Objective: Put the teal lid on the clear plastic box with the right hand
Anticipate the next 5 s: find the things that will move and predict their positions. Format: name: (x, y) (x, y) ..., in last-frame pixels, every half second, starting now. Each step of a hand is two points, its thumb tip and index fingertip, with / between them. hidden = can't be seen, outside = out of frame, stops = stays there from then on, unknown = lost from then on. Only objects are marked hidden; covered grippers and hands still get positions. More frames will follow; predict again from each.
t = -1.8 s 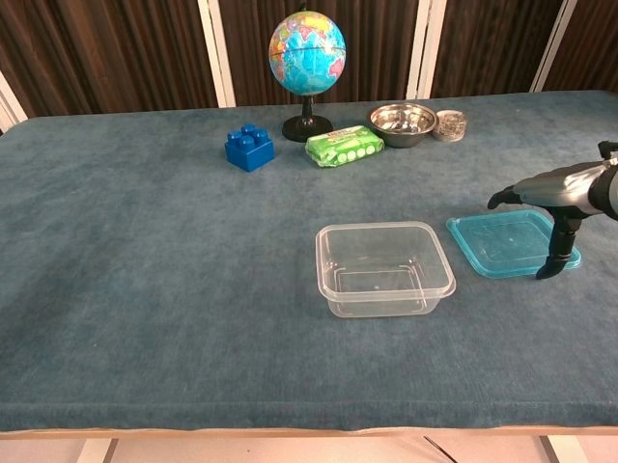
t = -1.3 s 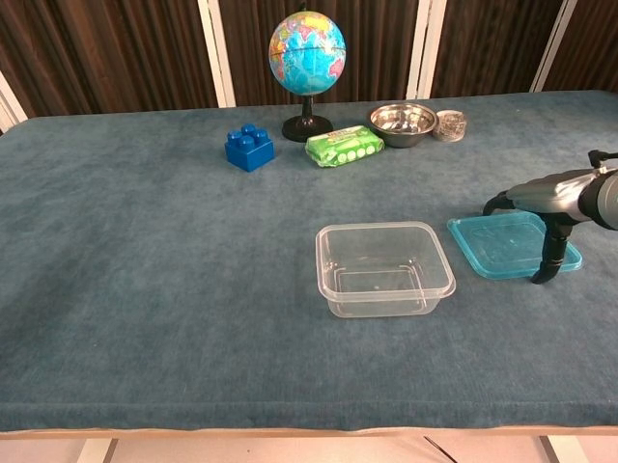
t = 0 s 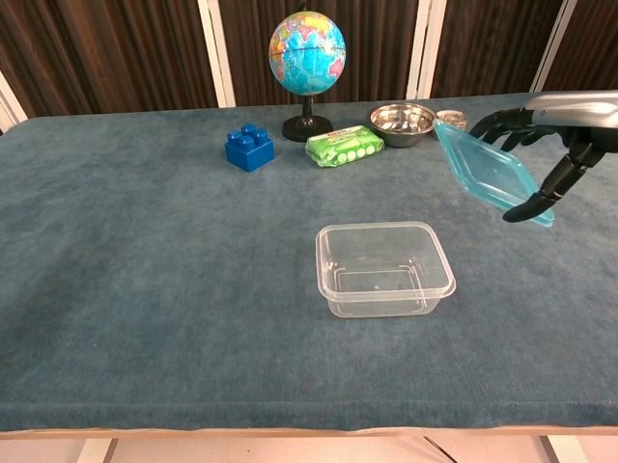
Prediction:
teal plastic lid: (492, 174) (434, 208) (401, 227) (389, 228) (385, 232) (380, 247) (381, 254) (386, 257) (392, 259) (393, 262) (392, 266)
clear plastic box: (382, 269) (382, 269) (382, 269) (380, 270) (379, 269) (379, 269) (381, 271) (385, 273) (391, 275) stops
five-fingered robot hand: (505, 218)/(470, 137) (446, 257)/(415, 171) (408, 278)/(386, 191) (395, 278)/(377, 193) (390, 281)/(373, 197) (383, 288)/(370, 222) (386, 293)/(389, 247) (395, 296)/(397, 252) (406, 297)/(386, 239) (414, 302)/(386, 237) (423, 305)/(382, 226)

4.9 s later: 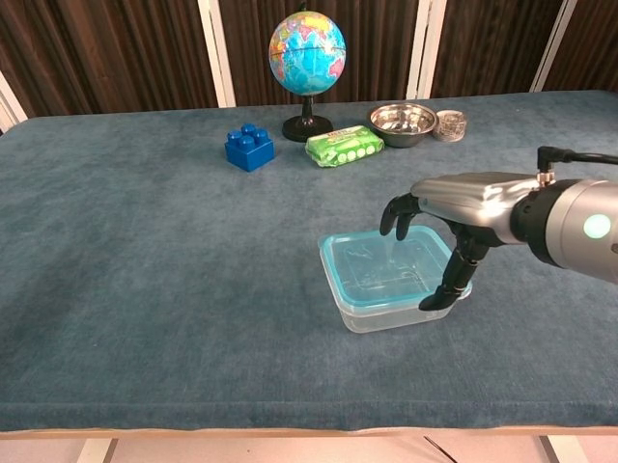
five-fingered robot hand: (421, 307)/(383, 232) (429, 297)/(379, 202) (447, 253)/(418, 238) (496, 274)/(466, 260) (491, 286)/(452, 266) (489, 294)/(449, 272) (487, 288)/(445, 264) (456, 270)/(416, 247) (388, 266)/(354, 251) (376, 258)/(346, 248) (383, 266)/(350, 252)

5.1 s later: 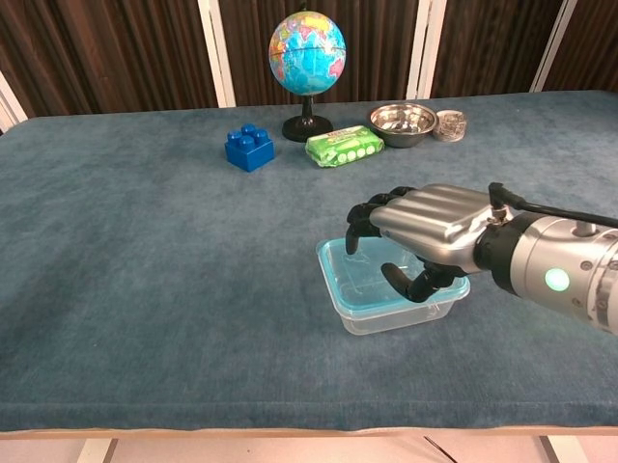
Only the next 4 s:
five-fingered robot hand: (384, 267)/(351, 253) (401, 272)/(363, 258) (421, 286)/(378, 273) (425, 300)/(381, 288) (416, 305)/(373, 293) (414, 309)/(369, 294) (416, 312)/(369, 295) (417, 308)/(371, 291) (422, 295)/(376, 277)

